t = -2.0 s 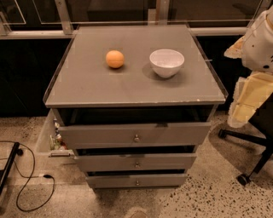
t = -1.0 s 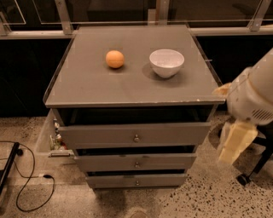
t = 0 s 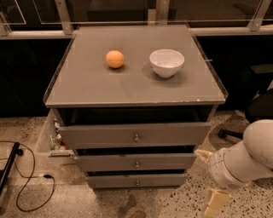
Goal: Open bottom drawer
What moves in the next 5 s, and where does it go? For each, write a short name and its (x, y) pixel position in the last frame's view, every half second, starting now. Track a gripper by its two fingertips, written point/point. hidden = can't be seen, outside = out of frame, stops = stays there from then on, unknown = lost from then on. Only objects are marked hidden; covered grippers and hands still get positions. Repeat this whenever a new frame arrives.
robot gripper with tan fingers: (195, 152)/(206, 216) (193, 156)/(204, 216) (189, 169)/(197, 216) (187, 172)/(194, 216) (185, 175)/(190, 216) (183, 177)/(186, 216) (178, 178)/(180, 216) (173, 176)/(172, 216) (168, 172)/(168, 213) (170, 170)/(169, 210) (168, 171)/(168, 210)

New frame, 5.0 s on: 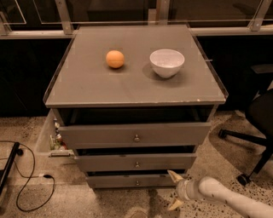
robot gripper with tan fingers: (168, 171)/(168, 210) (163, 172)/(166, 209) (161, 171)/(165, 206) (160, 171)/(163, 203) (159, 171)/(161, 201) (159, 171)/(161, 201) (160, 171)/(161, 201) (161, 171)/(160, 198) (160, 171)/(157, 190) (158, 175)/(157, 188) (157, 176)/(157, 188)

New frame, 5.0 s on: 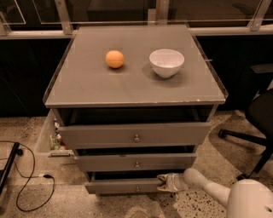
gray bottom drawer: (136, 182) (136, 182) (136, 183) (136, 185) (136, 186) (136, 188) (136, 189) (136, 189) (136, 190) (136, 191) (136, 193)
robot gripper with tan fingers: (157, 176)/(157, 188) (157, 176)/(158, 188) (158, 177)/(158, 189) (161, 178)/(163, 198) (162, 182)/(163, 199) (163, 186)/(163, 199) (163, 189)/(163, 201) (163, 189)/(164, 204) (165, 189)/(166, 210) (166, 192)/(168, 214) (168, 197)/(170, 216)

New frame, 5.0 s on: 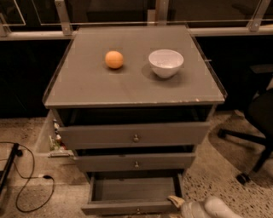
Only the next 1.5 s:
gray bottom drawer: (136, 193) (136, 196) (136, 198) (136, 199)
robot gripper with tan fingers: (168, 197)/(170, 216) (168, 201)/(169, 213) (168, 206)/(170, 216) (168, 206)/(170, 216)

